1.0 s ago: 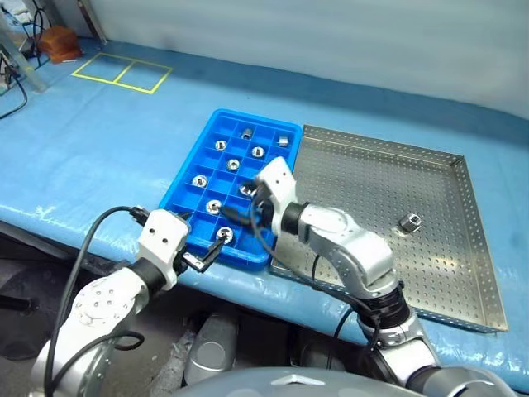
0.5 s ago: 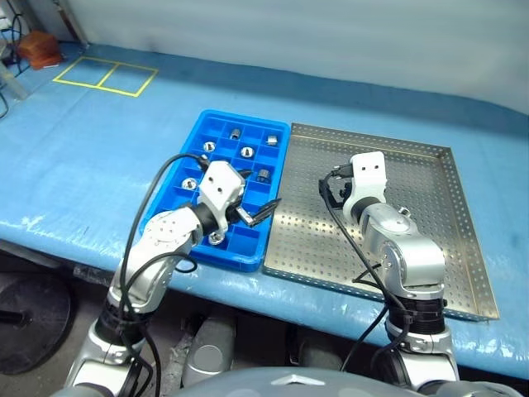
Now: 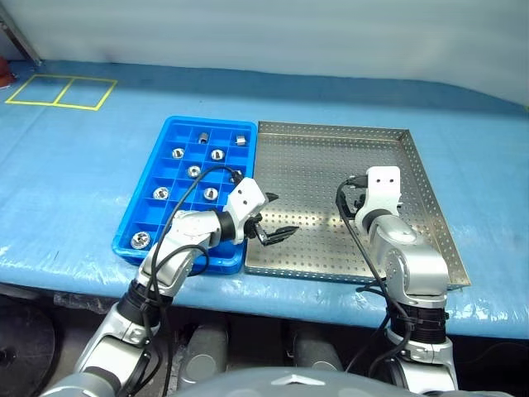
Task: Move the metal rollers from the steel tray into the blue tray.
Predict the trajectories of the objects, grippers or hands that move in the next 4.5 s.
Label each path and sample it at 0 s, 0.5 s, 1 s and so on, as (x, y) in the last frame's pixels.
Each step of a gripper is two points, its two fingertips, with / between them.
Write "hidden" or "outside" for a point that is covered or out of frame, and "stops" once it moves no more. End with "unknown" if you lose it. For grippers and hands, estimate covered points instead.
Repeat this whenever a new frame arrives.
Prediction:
metal roller: hidden hidden (368, 199) (366, 197) (287, 186) (235, 198) (242, 205) (242, 215) (238, 216) (233, 217)
left gripper: (279, 197)/(299, 227) (287, 203)/(307, 232) (289, 205)/(309, 233) (288, 204)/(308, 232) (260, 202)/(284, 230) (203, 210)/(234, 237) (206, 209)/(236, 237) (209, 205)/(239, 232) (222, 194)/(251, 219) (236, 183)/(263, 207)
right gripper: (387, 190)/(345, 194) (385, 195)/(348, 196) (376, 198)/(360, 201) (374, 195)/(358, 198) (295, 184)/(279, 191) (242, 198)/(228, 204) (250, 203)/(236, 209) (251, 193)/(239, 203) (285, 186)/(266, 201) (319, 179)/(293, 199)

